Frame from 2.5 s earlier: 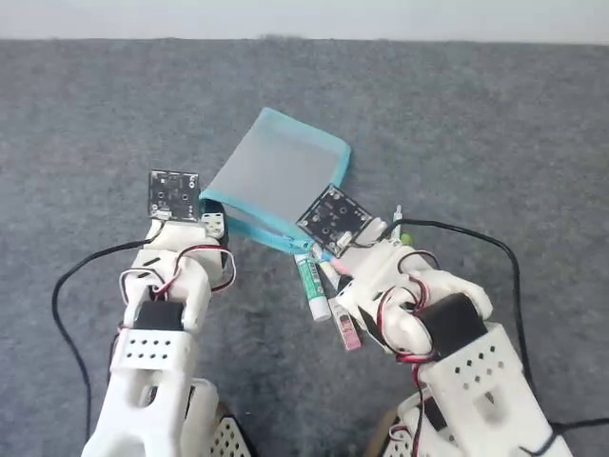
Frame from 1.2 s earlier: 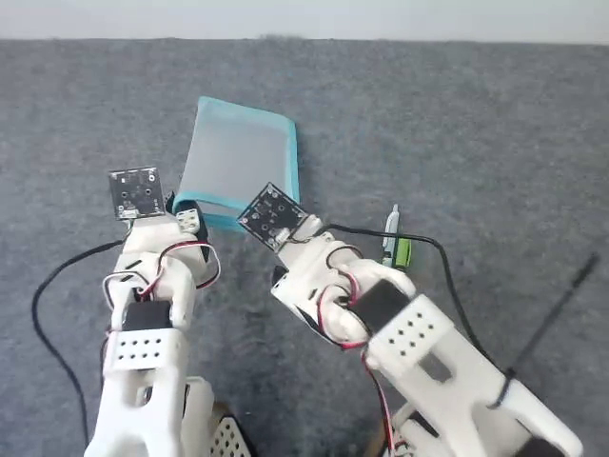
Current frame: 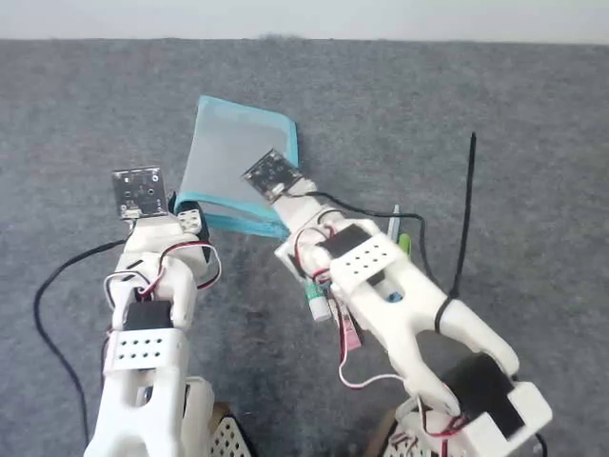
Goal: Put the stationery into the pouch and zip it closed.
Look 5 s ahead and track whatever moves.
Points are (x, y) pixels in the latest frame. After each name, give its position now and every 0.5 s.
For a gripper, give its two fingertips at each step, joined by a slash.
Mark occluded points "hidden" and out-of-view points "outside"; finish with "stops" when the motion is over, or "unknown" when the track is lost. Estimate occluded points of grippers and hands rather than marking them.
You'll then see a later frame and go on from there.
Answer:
blue mesh zipper pouch: (241, 167) (238, 168) (243, 171) (257, 175) (266, 178) (275, 182) (271, 179) (267, 176) (264, 172) stops
green and black pen: (398, 294) (398, 294) (398, 294) (398, 294) (398, 294) (398, 294) (398, 294) (398, 294) (398, 294) (409, 286) (419, 277)
left gripper: (173, 201)/(180, 200) (171, 203)/(177, 202) (178, 205)/(185, 204) (195, 205)/(202, 205) (202, 205)/(209, 205) (209, 205)/(216, 206) (204, 204)/(211, 204) (199, 203)/(206, 203) (194, 202)/(201, 202) stops
right gripper: (297, 245)/(304, 239) (322, 224)/(329, 220) (343, 209)/(351, 205) (353, 196)/(361, 193) (353, 178)/(361, 175) (353, 160)/(361, 157) (365, 199)/(376, 196) (377, 238)/(391, 234) (389, 277)/(406, 272) (403, 277)/(416, 274) (416, 277)/(425, 275)

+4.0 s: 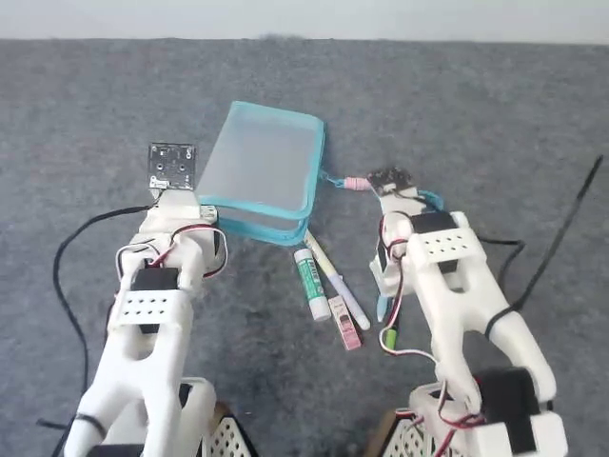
blue mesh zipper pouch: (264, 172) (264, 172) (264, 172) (263, 172) (263, 171) (261, 169) (280, 166) (297, 169) (289, 167) (281, 166) (278, 166)
green and black pen: (398, 294) (409, 286) (419, 277) (374, 272) (339, 271) (325, 288) (330, 259) (327, 227) (302, 195) (276, 164) (263, 151)
left gripper: (194, 202)/(201, 202) (194, 202)/(201, 202) (194, 202)/(201, 202) (194, 200)/(201, 200) (194, 199)/(201, 199) (193, 196)/(200, 196) (221, 202)/(227, 203) (244, 208)/(250, 210) (236, 207)/(242, 209) (228, 206)/(234, 207) (221, 206)/(227, 207)
right gripper: (389, 277)/(406, 272) (403, 277)/(416, 274) (416, 277)/(425, 275) (370, 273)/(378, 269) (331, 269)/(339, 264) (320, 288)/(326, 281) (326, 261)/(334, 255) (320, 225)/(327, 219) (309, 208)/(320, 202) (298, 192)/(312, 185) (325, 211)/(342, 204)

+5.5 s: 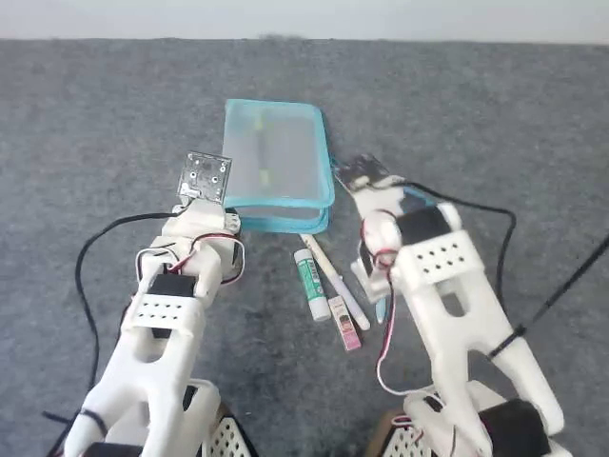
light blue pen: (382, 263) (382, 263) (382, 263) (377, 270) (373, 268) (371, 259) (362, 259) (364, 256) (359, 246) (337, 240) (320, 246)
right gripper: (364, 268)/(383, 260) (367, 288)/(387, 279) (374, 289)/(387, 284) (379, 286)/(387, 282) (381, 286)/(388, 280) (369, 263)/(376, 256) (362, 265)/(367, 256) (357, 259)/(363, 250) (357, 252)/(363, 244) (340, 251)/(347, 243) (339, 270)/(346, 263)

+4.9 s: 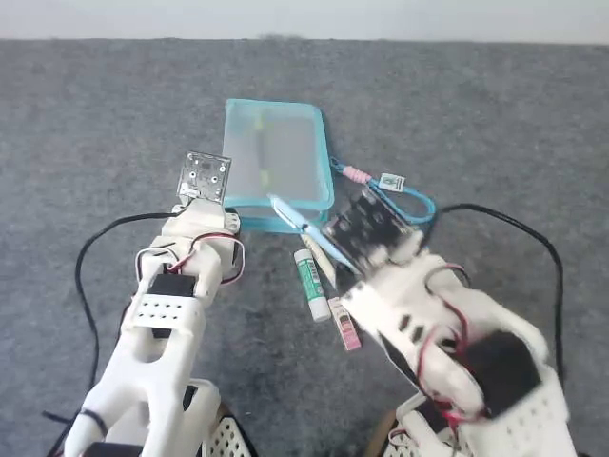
light blue pen: (321, 240) (316, 269) (328, 244) (306, 215) (312, 209) (317, 203) (318, 199) (318, 195) (316, 193) (315, 192) (309, 178)
right gripper: (340, 265)/(346, 257) (338, 293)/(344, 286) (339, 258)/(345, 250) (311, 228)/(319, 222) (316, 233)/(325, 227) (321, 238)/(331, 233) (311, 234)/(325, 227) (298, 228)/(316, 218) (306, 217)/(324, 206) (311, 233)/(326, 224) (304, 213)/(318, 204)

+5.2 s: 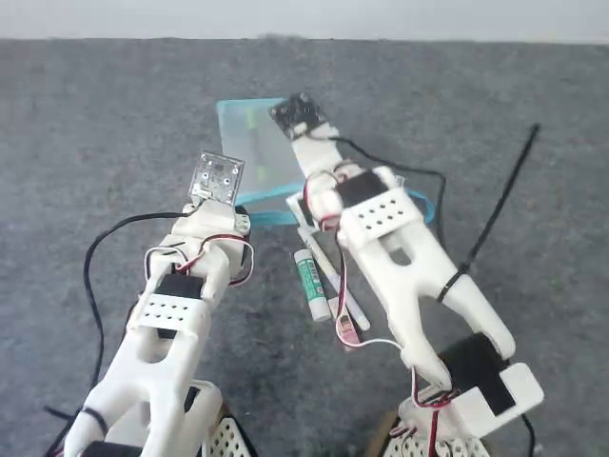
left gripper: (231, 204)/(238, 205) (212, 182)/(219, 182) (211, 197)/(218, 198) (212, 201)/(219, 201) stops
right gripper: (301, 201)/(314, 192) (324, 237)/(339, 227) (333, 271)/(349, 260) (330, 289)/(346, 277) (330, 297)/(347, 284) (335, 297)/(352, 285) (351, 292)/(367, 281) (354, 295)/(370, 285) (356, 300)/(367, 294) (361, 305)/(369, 300) (368, 311)/(376, 305)

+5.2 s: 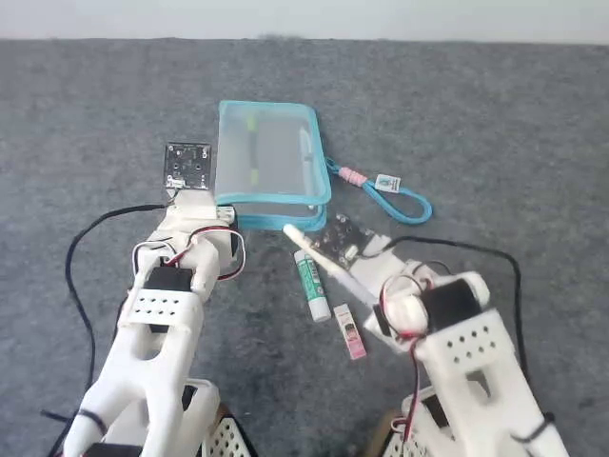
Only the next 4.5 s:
pastel yellow and lilac pen: (335, 270) (324, 223) (323, 247) (316, 241) (297, 206) (285, 180) (283, 171) stops
right gripper: (371, 313)/(379, 307) (352, 261)/(360, 254) (353, 283)/(361, 276) (341, 273)/(349, 267) (306, 224)/(314, 218) (281, 199)/(294, 193) (284, 228)/(301, 219) (298, 280)/(316, 268) (306, 303)/(325, 289) (316, 300)/(332, 288)

